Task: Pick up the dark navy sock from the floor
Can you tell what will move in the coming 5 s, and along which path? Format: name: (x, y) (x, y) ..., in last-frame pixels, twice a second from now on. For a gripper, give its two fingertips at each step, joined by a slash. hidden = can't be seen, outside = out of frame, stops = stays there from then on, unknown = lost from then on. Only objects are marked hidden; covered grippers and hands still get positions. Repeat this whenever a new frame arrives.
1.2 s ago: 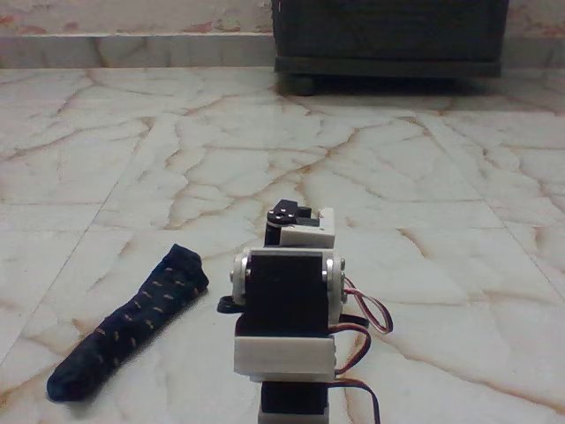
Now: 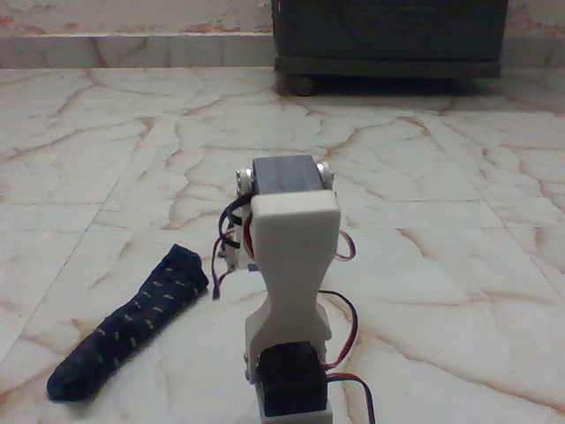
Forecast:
dark navy patterned sock: (131, 325) (131, 325) (131, 325) (130, 325) (129, 323) (168, 329) (269, 298) (323, 263) (335, 246) (344, 247) (347, 249)
gripper: (261, 245)/(259, 247) (216, 293)/(210, 298) (178, 318)/(168, 325) (145, 352)/(135, 358) (148, 362)/(148, 362) (186, 330)/(186, 330) (265, 275)/(265, 275) (312, 220)/(312, 220) (314, 201)/(313, 201) (312, 194)/(312, 194) (320, 197)/(320, 197)

